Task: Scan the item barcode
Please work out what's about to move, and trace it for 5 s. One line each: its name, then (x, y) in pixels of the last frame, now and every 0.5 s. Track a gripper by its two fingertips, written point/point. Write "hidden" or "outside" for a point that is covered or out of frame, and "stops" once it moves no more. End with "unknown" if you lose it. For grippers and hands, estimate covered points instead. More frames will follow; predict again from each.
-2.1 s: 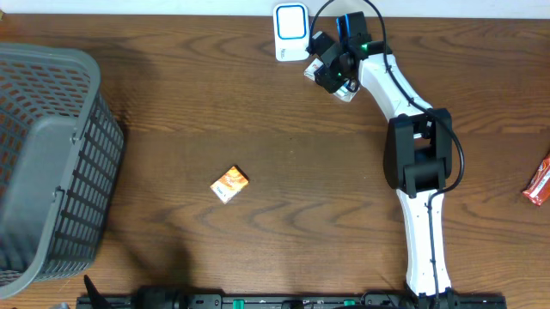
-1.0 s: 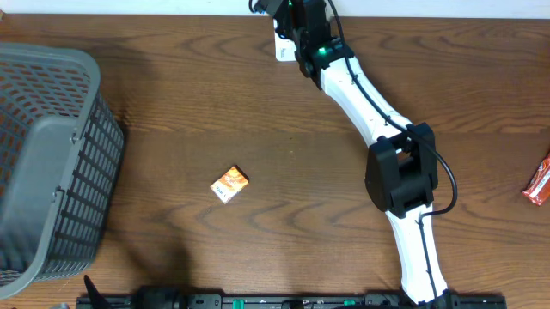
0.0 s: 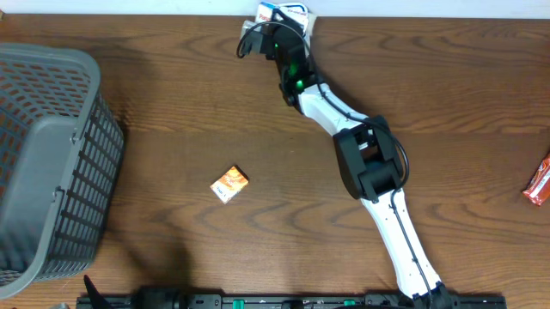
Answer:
white Panadol box: (285, 19) (292, 35) (388, 58) hidden hidden (510, 136) stops
small orange tissue pack: (229, 185) (229, 185) (229, 185) (229, 185) (229, 185) (229, 185) (229, 185) (229, 185) (229, 185) (232, 187) (244, 189)
right gripper: (281, 30)/(290, 9) (287, 45)/(295, 25) (381, 65)/(390, 46) (405, 79)/(419, 67) (429, 93)/(447, 88) (257, 158)/(292, 145) (214, 195)/(243, 174) (214, 197)/(243, 174) (214, 198)/(243, 175) (219, 198)/(245, 178) (229, 198)/(258, 179)

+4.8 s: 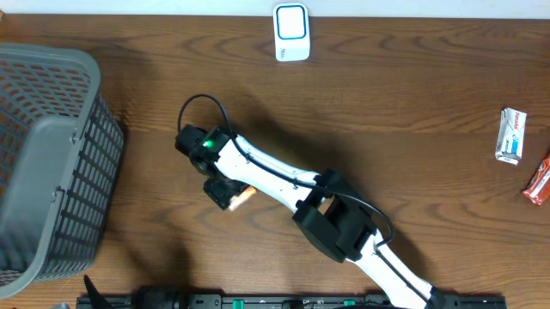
small orange tissue pack: (237, 192) (254, 185) (272, 166) (275, 161) (279, 166) (283, 170) (282, 173) (308, 145) (278, 110) (279, 47) hidden
right gripper: (223, 203)/(250, 182) (236, 190)/(271, 175) (261, 154)/(294, 157) (278, 146)/(317, 142) (274, 161)/(308, 150) (270, 176)/(298, 158) (266, 177)/(297, 164) (290, 144)/(325, 145) (266, 106)/(293, 112) (269, 40)/(288, 53) (281, 15)/(299, 24)

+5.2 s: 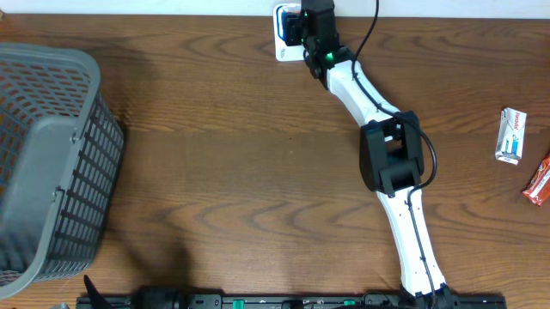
right gripper: (288, 15)/(308, 21) (350, 40)/(372, 40) (428, 93)/(452, 97) (499, 128)/(529, 145) (508, 42)/(544, 79) (523, 58)/(547, 81) outside (525, 225)/(534, 205) (467, 157)/(495, 168) (411, 169)/(460, 169) (400, 175)/(452, 172)

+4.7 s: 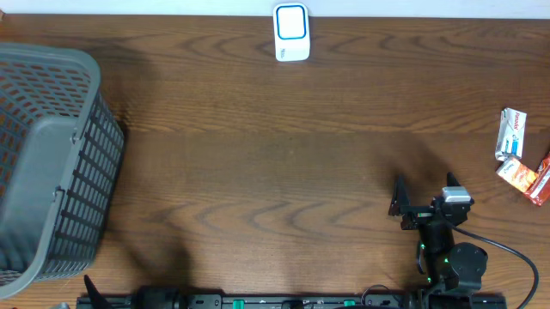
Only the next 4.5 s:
left gripper: (15, 307)/(85, 276) (15, 307)/(85, 276) (22, 304)/(92, 274) (82, 227)/(145, 217) (132, 175)/(184, 177) (132, 176)/(179, 173) stops

